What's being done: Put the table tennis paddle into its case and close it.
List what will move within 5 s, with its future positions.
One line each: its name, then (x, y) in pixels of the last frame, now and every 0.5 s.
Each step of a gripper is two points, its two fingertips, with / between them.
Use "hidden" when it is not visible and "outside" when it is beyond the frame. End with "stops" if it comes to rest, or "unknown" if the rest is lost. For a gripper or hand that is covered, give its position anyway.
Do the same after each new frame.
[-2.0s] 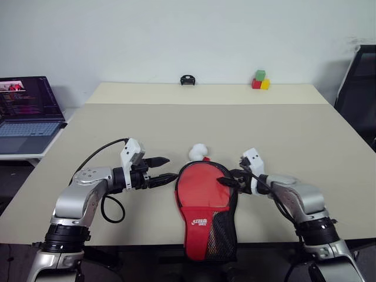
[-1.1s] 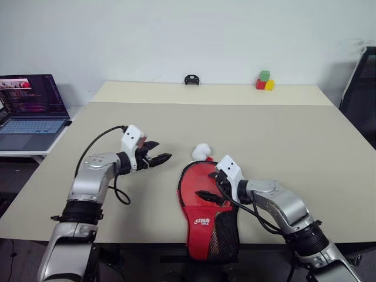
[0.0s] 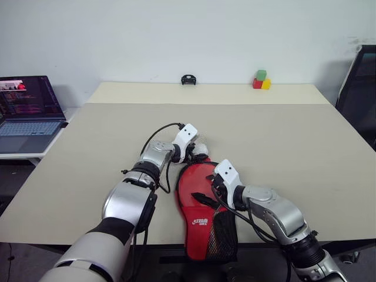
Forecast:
white plush zipper charm: (200, 152) (198, 151) (217, 133) (248, 139) (254, 152) (246, 160) (244, 161) (246, 161) (244, 161) stops
left gripper: (198, 145)/(208, 156) (197, 149)/(203, 152) (219, 135)/(223, 137) (248, 141)/(251, 143) (254, 153)/(257, 155) (247, 155)/(255, 164) (214, 144)/(224, 154) (176, 149)/(185, 160) (165, 148)/(175, 158) stops
right gripper: (206, 177)/(191, 194) (209, 175)/(193, 190) (214, 176)/(197, 191) (213, 179)/(196, 194) (211, 182)/(196, 196) (207, 182)/(192, 196) (207, 177)/(193, 190) (208, 162)/(196, 177) (214, 155)/(204, 169) (212, 159)/(207, 164) (211, 160)/(207, 163)

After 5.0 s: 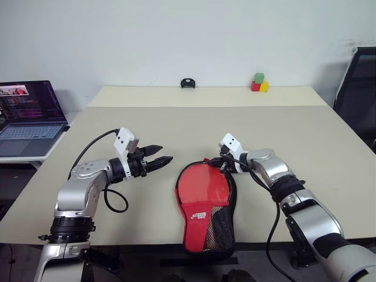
white plush zipper charm: (243, 161) (243, 161) (243, 161) (243, 163) (246, 163) (243, 163) (243, 163) (243, 162) (247, 170) (259, 188) (263, 226)
left gripper: (163, 147)/(173, 157) (165, 147)/(175, 159) (166, 147)/(176, 159) (176, 146)/(186, 158) (193, 152)/(200, 165) (211, 169)/(214, 185) (216, 167)/(219, 182) (216, 166)/(219, 182) (217, 167)/(220, 182) (220, 167)/(224, 183) (225, 170)/(229, 185)
right gripper: (211, 160)/(207, 163) (214, 156)/(210, 159) (213, 157)/(209, 160) (216, 156)/(208, 166) (227, 146)/(214, 159) (256, 147)/(243, 161) (247, 152)/(237, 169) (244, 158)/(236, 170) (248, 168)/(243, 174) (261, 183)/(257, 193) (265, 223)/(261, 230)

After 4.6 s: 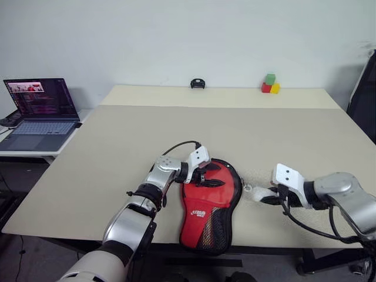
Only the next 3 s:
red and black paddle case: (210, 205) (213, 207) (216, 209) (216, 209) (216, 209) (216, 209) (213, 208)
white plush zipper charm: (263, 194) (263, 234) (263, 273) hidden (239, 274) (236, 277) hidden
left gripper: (221, 168)/(225, 183) (227, 170)/(231, 186) (232, 172)/(236, 188) (235, 173)/(239, 188) (237, 172)/(242, 188) (238, 172)/(243, 187) (226, 160)/(231, 177)
right gripper: (265, 190)/(260, 200) (265, 231)/(261, 237) (264, 272)/(262, 274) (261, 275)/(258, 281) (253, 265)/(249, 281) (257, 219)/(250, 254) (266, 164)/(258, 184)

